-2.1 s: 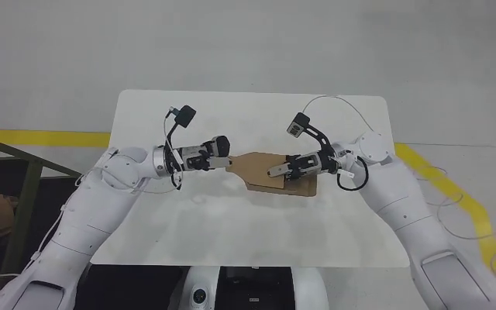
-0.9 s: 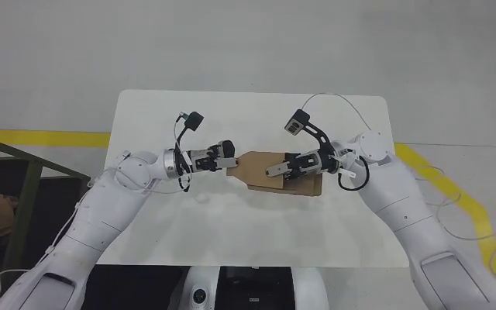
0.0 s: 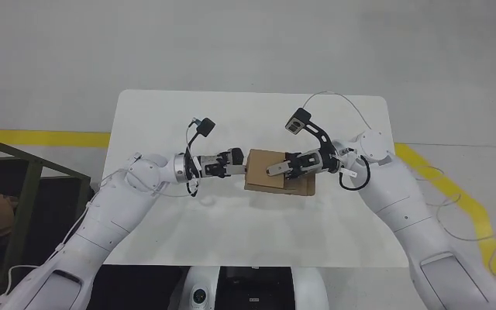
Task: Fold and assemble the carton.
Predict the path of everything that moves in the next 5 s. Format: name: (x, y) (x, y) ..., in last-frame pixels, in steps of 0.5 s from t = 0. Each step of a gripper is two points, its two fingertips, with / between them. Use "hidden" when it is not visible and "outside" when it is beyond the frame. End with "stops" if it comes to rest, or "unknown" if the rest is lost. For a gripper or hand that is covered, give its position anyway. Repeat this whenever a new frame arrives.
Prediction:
brown cardboard carton: (275, 172) (275, 173) (274, 172) (274, 171) (277, 172) (276, 179) (269, 184) (267, 183) stops
robot's left gripper: (243, 157)/(246, 171) (246, 159)/(249, 173) (249, 160)/(252, 173) (246, 156)/(249, 169) (228, 142)/(232, 163) (222, 135)/(231, 175) (222, 144)/(230, 186) (222, 144)/(230, 186) (226, 153)/(237, 197) (237, 161)/(245, 206) (243, 160)/(251, 203)
robot's right gripper: (267, 172)/(266, 172) (265, 173)/(265, 173) (264, 173)/(264, 173) (264, 171)/(264, 171) (267, 169)/(267, 169) (264, 179)/(264, 179) (252, 183)/(252, 184) (265, 163)/(271, 178) (278, 159)/(277, 168) (288, 180)/(284, 182) (289, 194)/(281, 194)

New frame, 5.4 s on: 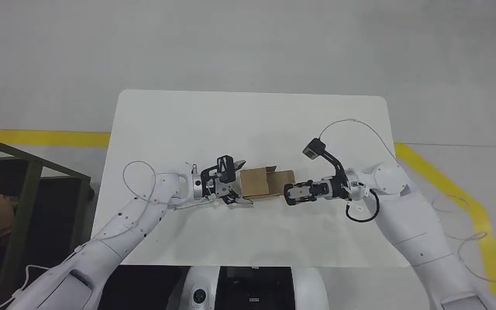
robot's right gripper: (290, 194)/(281, 195) (289, 195)/(280, 196) (280, 201)/(279, 210) (277, 205)/(277, 206) (279, 196)/(279, 196) (279, 192)/(280, 192) (281, 190)/(281, 190) (274, 192)/(274, 192) (268, 187)/(268, 187) (265, 186)/(266, 186) (269, 182)/(269, 182)

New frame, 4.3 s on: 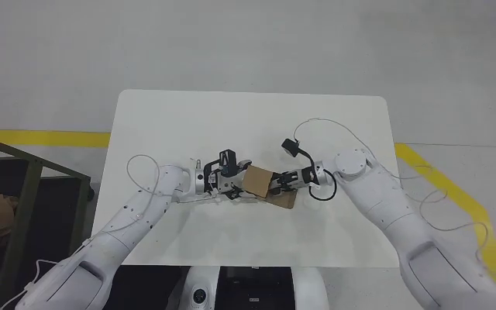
robot's right gripper: (266, 187)/(266, 187) (266, 185)/(266, 185) (274, 179)/(274, 179) (286, 175)/(286, 175) (294, 180)/(294, 180) (295, 169)/(295, 170) (285, 163)/(286, 163) (277, 174)/(277, 174) (267, 176)/(267, 177) (269, 175)/(269, 175) (293, 163)/(293, 163)

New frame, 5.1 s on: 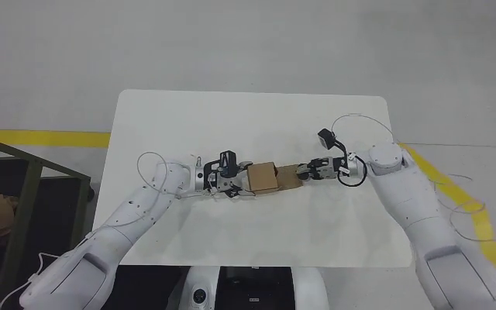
robot's left gripper: (252, 163)/(254, 197) (252, 163)/(254, 197) (252, 163)/(254, 198) (254, 163)/(255, 198) (254, 164)/(256, 199) (254, 164)/(256, 198) (255, 163)/(257, 194) (253, 153)/(256, 188) (257, 157)/(260, 193) (244, 142)/(250, 185) (237, 134)/(246, 179)
robot's right gripper: (295, 171)/(295, 171) (291, 187)/(291, 188) (279, 180)/(279, 180) (269, 182)/(269, 182) (267, 182)/(267, 182) (273, 178)/(273, 178) (296, 167)/(296, 167) (315, 177)/(316, 177) (303, 175)/(303, 175) (299, 177)/(299, 177) (276, 190)/(276, 191)

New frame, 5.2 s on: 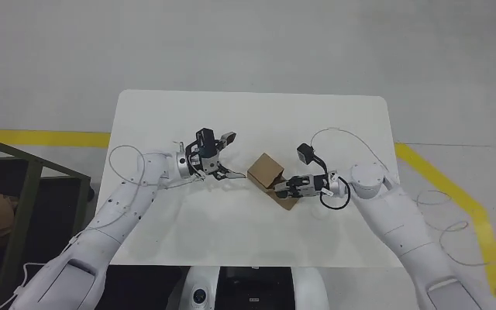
robot's left gripper: (235, 134)/(245, 178) (233, 135)/(243, 179) (235, 135)/(244, 179) (231, 134)/(242, 178) (230, 134)/(241, 178) (230, 133)/(241, 177) (229, 132)/(240, 176) (227, 132)/(239, 175) (228, 135)/(239, 179) (242, 155)/(245, 201) (246, 158)/(249, 202)
robot's right gripper: (273, 189)/(273, 189) (289, 171)/(289, 171) (272, 186)/(273, 186) (273, 183)/(273, 183) (288, 168)/(288, 168) (277, 171)/(291, 174) (277, 176)/(291, 174) (280, 169)/(280, 169) (284, 178)/(284, 178) (273, 171)/(274, 171) (269, 171)/(269, 171)

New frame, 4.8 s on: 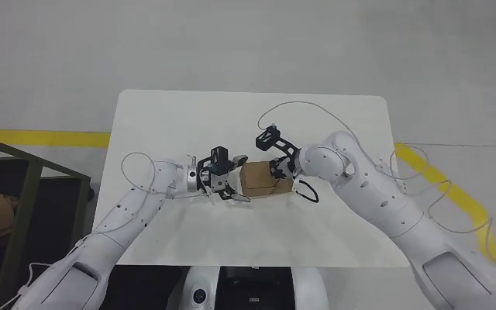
robot's left gripper: (247, 158)/(249, 203) (247, 156)/(251, 199) (246, 156)/(251, 195) (247, 158)/(252, 190) (244, 159)/(249, 192) (243, 159)/(248, 191) (245, 155)/(249, 187) (247, 160)/(251, 193) (244, 160)/(248, 193) stops
robot's right gripper: (270, 171)/(271, 171) (268, 170)/(268, 169) (267, 170)/(267, 169) (264, 170)/(270, 166) (266, 164)/(292, 149) (298, 157)/(305, 156) (296, 169)/(297, 169) (285, 173)/(286, 173) (298, 161)/(306, 170) (298, 165)/(301, 173) (299, 169)/(307, 182)

